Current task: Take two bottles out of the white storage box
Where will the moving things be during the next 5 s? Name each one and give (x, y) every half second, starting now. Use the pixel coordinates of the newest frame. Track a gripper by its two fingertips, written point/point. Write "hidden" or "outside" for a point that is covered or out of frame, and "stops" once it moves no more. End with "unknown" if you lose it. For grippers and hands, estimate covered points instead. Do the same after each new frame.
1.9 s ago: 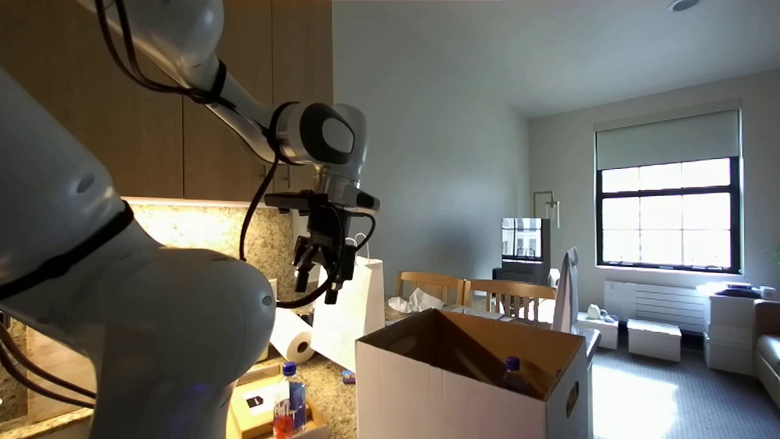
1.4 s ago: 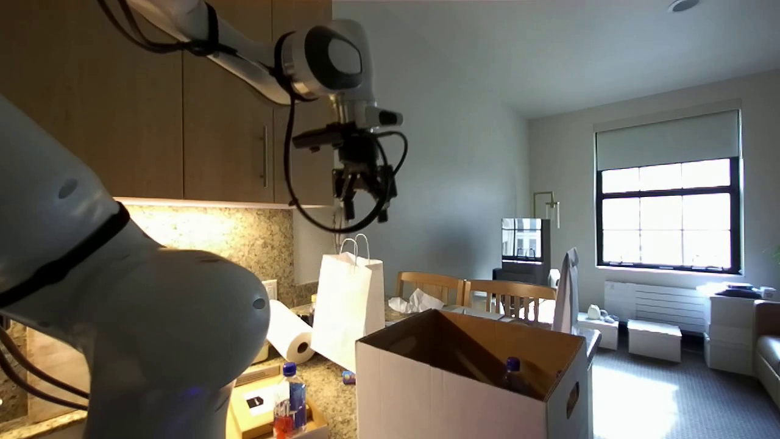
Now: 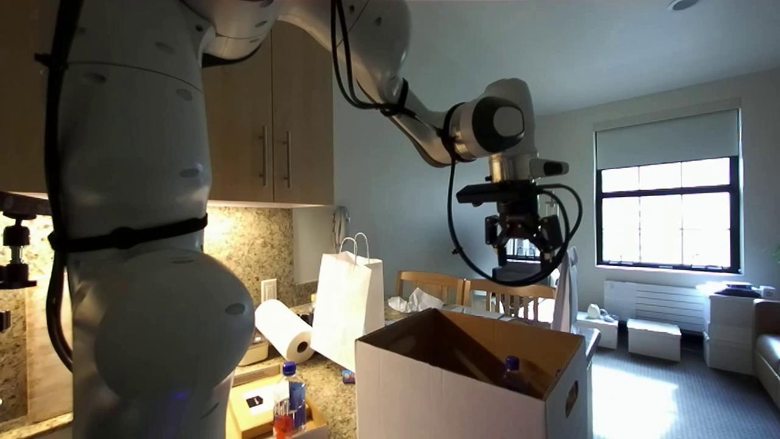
clear water bottle with blue cap: (513, 396) (513, 396) (513, 396) (513, 396) (512, 396) (511, 396) (509, 395) (509, 369) (501, 326) (464, 262) (381, 236)
gripper: (543, 273)/(504, 268) (504, 346)/(468, 341) (535, 375)/(495, 377) (515, 351)/(478, 349) (518, 354)/(481, 349) (524, 366)/(491, 359) (515, 367)/(500, 364) (514, 361)/(502, 358) (513, 299)/(500, 297) (473, 229)/(462, 228) (384, 201)/(374, 203)

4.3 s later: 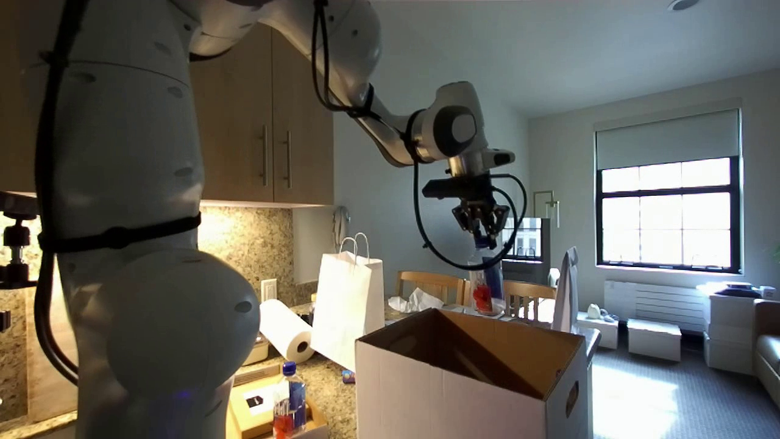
clear water bottle with blue cap: (486, 279) (413, 237) (317, 244) (244, 285) (259, 333) (271, 371) stops
gripper: (492, 249)/(481, 248) (418, 205)/(408, 206) (315, 211)/(304, 214) (235, 257)/(223, 260) (264, 304)/(253, 305) (278, 347)/(267, 345) (284, 344)/(267, 342) (271, 319)/(244, 316) (285, 261)/(263, 267) (307, 198)/(289, 208) (397, 149)/(377, 160)

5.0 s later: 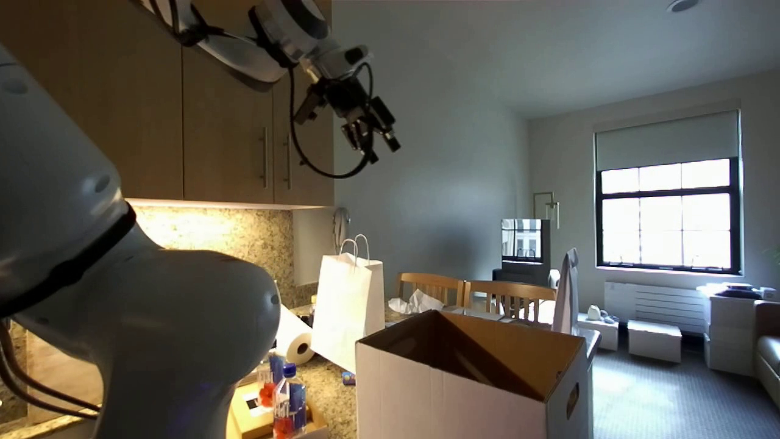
gripper: (397, 149)/(377, 160) (492, 185)/(461, 194) (550, 238)/(515, 244) (557, 276)/(521, 278) (560, 312)/(524, 309) (556, 342)/(521, 336) (555, 343)/(519, 336) (547, 340)/(510, 331) (553, 359)/(514, 348) (568, 375)/(527, 369) (578, 380)/(537, 380)

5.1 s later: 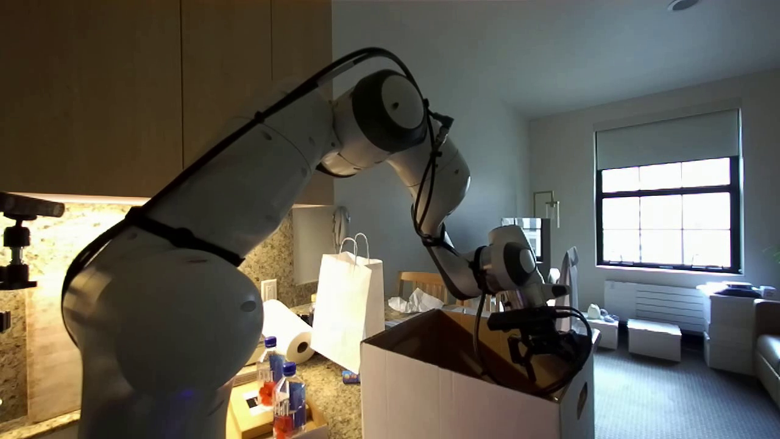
clear water bottle with blue cap: (555, 411) (555, 410) (554, 408) (551, 390) (532, 324) (480, 254) (377, 236) (304, 268) hidden hidden hidden
gripper: (577, 383)/(536, 382) (561, 387)/(530, 386) (559, 383)/(544, 382) (557, 370)/(542, 369) (536, 296)/(522, 297) (480, 220)/(467, 223) (374, 201)/(361, 205) (300, 241)/(286, 244) (276, 280)/(263, 280) (250, 268)/(237, 268) (239, 283)/(225, 285)

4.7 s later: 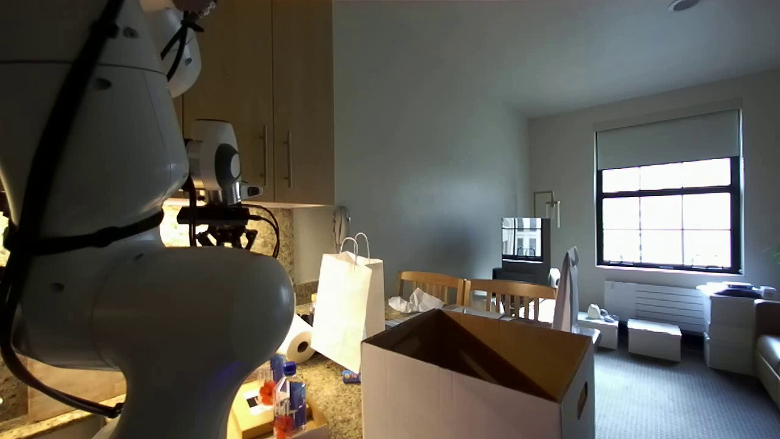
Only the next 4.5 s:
gripper: (238, 268)/(225, 268) (235, 298)/(221, 300) (240, 326)/(227, 328) (245, 336)/(232, 338) (253, 336)/(234, 339) (265, 316)/(233, 321) (285, 258)/(255, 259) (351, 229)/(324, 232) (440, 245)/(411, 246) (455, 261)/(425, 260)

